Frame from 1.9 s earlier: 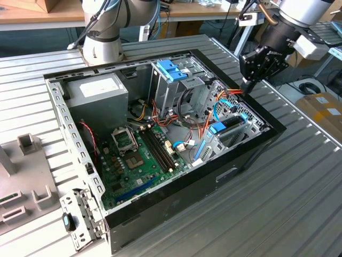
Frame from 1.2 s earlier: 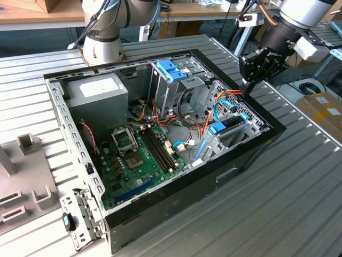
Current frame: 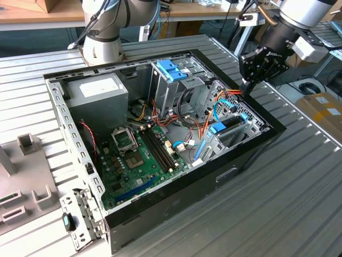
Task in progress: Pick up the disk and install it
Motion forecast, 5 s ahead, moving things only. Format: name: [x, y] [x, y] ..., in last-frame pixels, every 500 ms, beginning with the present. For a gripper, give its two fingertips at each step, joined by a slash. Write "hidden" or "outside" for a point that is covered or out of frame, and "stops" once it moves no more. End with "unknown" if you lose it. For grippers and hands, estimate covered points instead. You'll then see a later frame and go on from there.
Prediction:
power cable connector with coloured wires: [242, 94] [242, 94] [241, 94] [238, 96] [235, 97] [232, 98] stops
black two-finger gripper: [242, 93]/[245, 96] [242, 93]/[245, 96] [241, 94]/[244, 96] [238, 95]/[240, 98] [235, 96]/[237, 99] [232, 98]/[234, 100] [229, 99]/[232, 101] stops

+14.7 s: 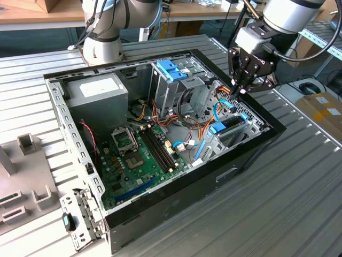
power cable connector with coloured wires: [231, 96] [231, 96] [231, 96] [232, 97] [232, 98] [234, 100] [236, 103] [239, 105] [240, 108] stops
black two-finger gripper: [230, 97]/[234, 100] [230, 97]/[234, 100] [230, 97]/[234, 100] [231, 98]/[234, 101] [232, 99]/[235, 102] [233, 101]/[236, 103] [236, 104]/[239, 106] [238, 107]/[241, 109] [240, 109]/[243, 112] [239, 110]/[242, 112] [238, 111]/[241, 113]

